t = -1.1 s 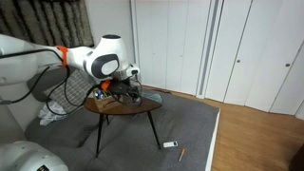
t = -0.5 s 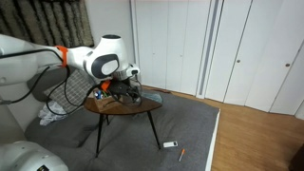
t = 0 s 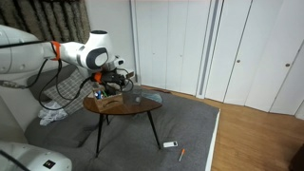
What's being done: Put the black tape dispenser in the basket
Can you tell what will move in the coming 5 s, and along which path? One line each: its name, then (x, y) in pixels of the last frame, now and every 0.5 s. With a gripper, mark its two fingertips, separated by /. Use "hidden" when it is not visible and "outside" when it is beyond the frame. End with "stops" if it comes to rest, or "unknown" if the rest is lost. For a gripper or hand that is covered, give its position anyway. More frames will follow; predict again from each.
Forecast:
gripper: (122, 90)/(109, 90) (111, 81)/(99, 82) (108, 80)/(96, 82) (110, 82)/(99, 84) (113, 86)/(102, 87) (110, 87)/(103, 87) (105, 89)/(102, 89) (108, 90)/(101, 89) (108, 89)/(104, 89) stops

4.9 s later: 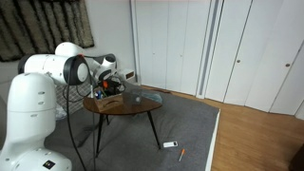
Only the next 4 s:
black tape dispenser: (115, 91) (115, 85) (120, 78) (128, 84) (133, 91) (133, 94) (133, 96) stops
gripper: (106, 89)/(104, 89) (107, 83)/(105, 84) (117, 77)/(114, 77) (131, 83)/(128, 83) (136, 87)/(133, 87) (137, 89)/(135, 89) (137, 87)/(134, 87) (137, 87)/(133, 87) (133, 82)/(124, 82)

